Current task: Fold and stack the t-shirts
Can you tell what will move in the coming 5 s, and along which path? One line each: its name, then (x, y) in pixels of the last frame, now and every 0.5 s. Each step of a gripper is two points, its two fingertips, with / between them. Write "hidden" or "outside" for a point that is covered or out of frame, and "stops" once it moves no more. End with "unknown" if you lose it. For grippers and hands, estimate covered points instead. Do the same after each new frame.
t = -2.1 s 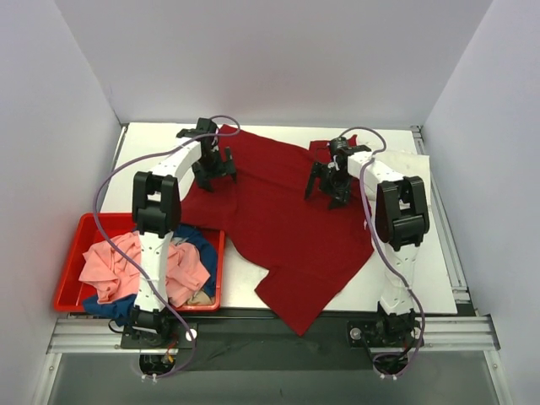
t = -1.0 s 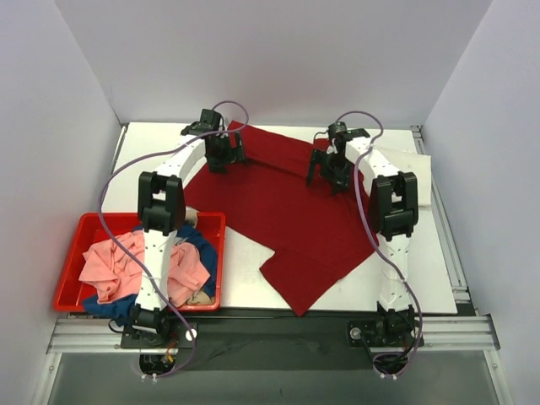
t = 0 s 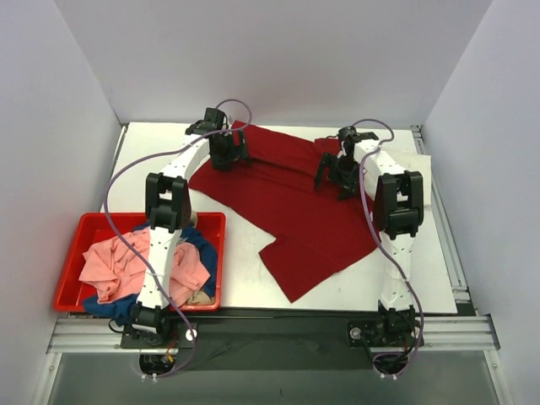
dark red t-shirt: (295, 199) (295, 199) (295, 199) (295, 199) (295, 199) (296, 197) (296, 191) (297, 186) (294, 190) (291, 194) (287, 195)
robot's left gripper: (230, 170)/(250, 164) (215, 172)/(237, 165) (178, 184)/(195, 176) (183, 187)/(194, 182) (192, 183)/(192, 183) (193, 187)/(193, 187) (195, 189)/(195, 189) (195, 189)/(195, 189) (193, 189)/(193, 189) (185, 175)/(185, 175) (180, 170)/(180, 170)
robot's right gripper: (316, 189)/(339, 199) (316, 187)/(339, 196) (316, 187)/(339, 196) (312, 189)/(336, 197) (298, 208)/(323, 209) (293, 274)/(316, 267) (286, 297)/(304, 287) (290, 298)/(302, 291) (298, 295)/(301, 294) (308, 287)/(310, 286) (321, 292)/(324, 291)

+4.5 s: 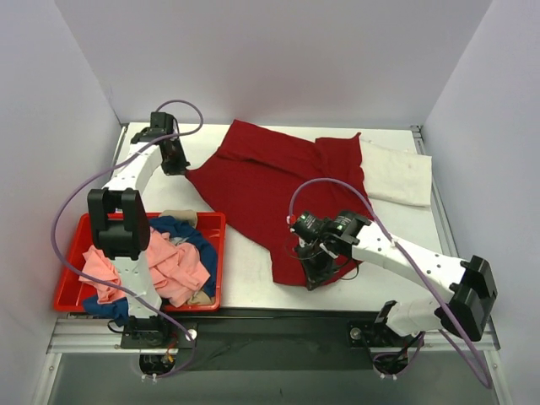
dark red t-shirt: (291, 194) (287, 195) (283, 197) (284, 193) (285, 188) (285, 188) (285, 188) (285, 188) (281, 188) (271, 191) (267, 192)
robot's left gripper: (185, 173)/(185, 173) (179, 171)/(179, 171) (176, 172)/(176, 172) (185, 161)/(185, 161) (191, 162)/(191, 162) (192, 162)/(192, 162) (183, 170)/(204, 161) (203, 183)/(221, 170) (193, 180)/(211, 167) (178, 173)/(198, 163) (201, 167)/(223, 159)
robot's right gripper: (309, 287)/(311, 286) (321, 292)/(324, 292) (325, 280)/(327, 279) (341, 239)/(343, 239) (349, 210)/(351, 210) (350, 200)/(352, 200) (342, 192)/(365, 196) (337, 239)/(357, 245) (324, 255)/(343, 259) (303, 267)/(323, 269) (296, 213)/(316, 216)

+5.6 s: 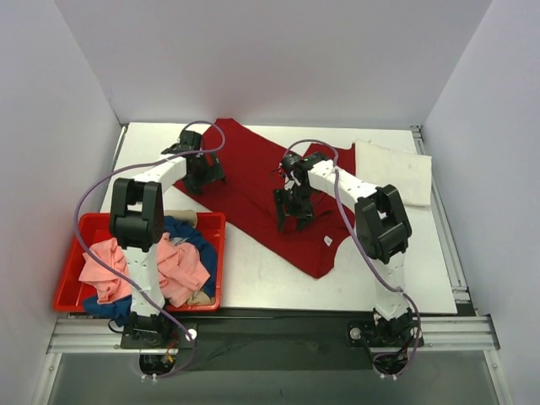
robot's left gripper: (204, 192)/(224, 182) (203, 193)/(223, 182) (201, 195)/(221, 184) (200, 196)/(220, 185) (200, 196)/(220, 186) (199, 197)/(220, 186) (199, 197)/(220, 186) (199, 197)/(220, 187) (199, 197)/(220, 187) (198, 191)/(219, 181) (204, 180)/(224, 171)
robot's right gripper: (280, 230)/(297, 230) (284, 228)/(294, 228) (287, 214)/(291, 214) (284, 180)/(298, 182) (282, 207)/(296, 209) (282, 203)/(296, 205) (285, 205)/(290, 205) (283, 195)/(285, 195) (274, 189)/(286, 190) (287, 180)/(305, 184) (298, 210)/(316, 214)

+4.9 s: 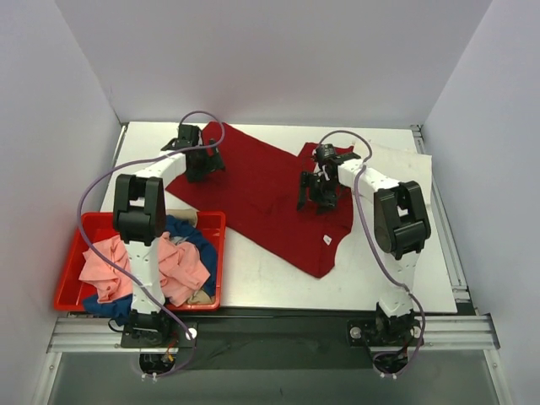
dark red t-shirt: (267, 195) (262, 199) (261, 207) (260, 211) (259, 214) (259, 219) (257, 230) stops
robot's left gripper: (204, 180)/(224, 170) (198, 184)/(218, 174) (195, 192)/(215, 182) (203, 173)/(224, 164) (213, 170)/(233, 162) (199, 182)/(219, 172) (193, 194)/(214, 185) (198, 176)/(219, 167) (197, 175)/(218, 165) (196, 173)/(217, 164) (195, 165)/(217, 156)
robot's right gripper: (298, 210)/(317, 213) (297, 219)/(315, 223) (295, 231)/(313, 234) (298, 211)/(317, 215) (297, 212)/(315, 215) (293, 226)/(312, 228) (294, 238)/(313, 240) (320, 183)/(334, 185) (330, 189)/(343, 189) (334, 182)/(345, 184) (335, 184)/(339, 184)

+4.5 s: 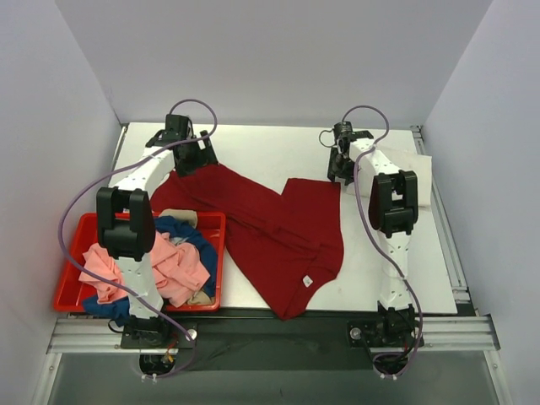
robot's left gripper: (195, 172)/(217, 163) (195, 163)/(217, 154) (192, 155)/(208, 149) (190, 156)/(205, 150) (192, 154)/(204, 149) (196, 151)/(199, 150) (198, 151)/(202, 149) (197, 136)/(209, 130) (200, 143)/(211, 137) (200, 148)/(208, 144) (201, 149)/(204, 147)
robot's right gripper: (334, 182)/(345, 184) (335, 184)/(338, 184) (337, 190)/(339, 191) (335, 194)/(338, 195) (332, 196)/(335, 197) (330, 197)/(333, 198) stops

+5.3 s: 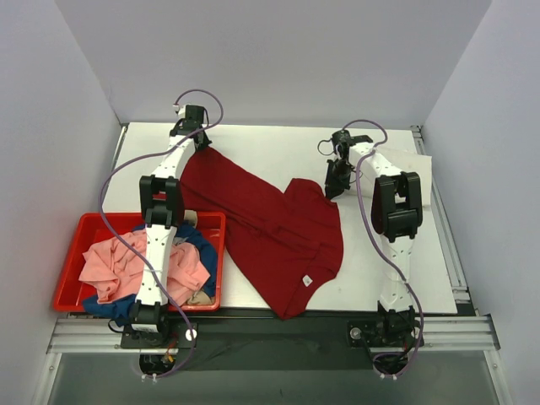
dark red t-shirt: (256, 225) (256, 225) (256, 226) (254, 229) (251, 233) (250, 230) (254, 220) (256, 212) (258, 208) (257, 210) (254, 218)
robot's left gripper: (202, 149)/(202, 149) (204, 150)/(204, 150) (196, 148)/(196, 148) (185, 158)/(185, 158) (168, 158)/(168, 158) (160, 154)/(160, 154) (174, 141)/(174, 141) (190, 125)/(190, 125) (195, 124)/(195, 124) (197, 133)/(197, 133) (177, 143)/(177, 143)
robot's right gripper: (327, 198)/(329, 199) (325, 189)/(328, 189) (320, 188)/(322, 189) (312, 207)/(314, 208) (311, 212)/(314, 213) (311, 210)/(314, 211) (326, 185)/(328, 186) (338, 167)/(341, 168) (353, 158)/(355, 159) (347, 166)/(349, 167) (331, 193)/(333, 194)

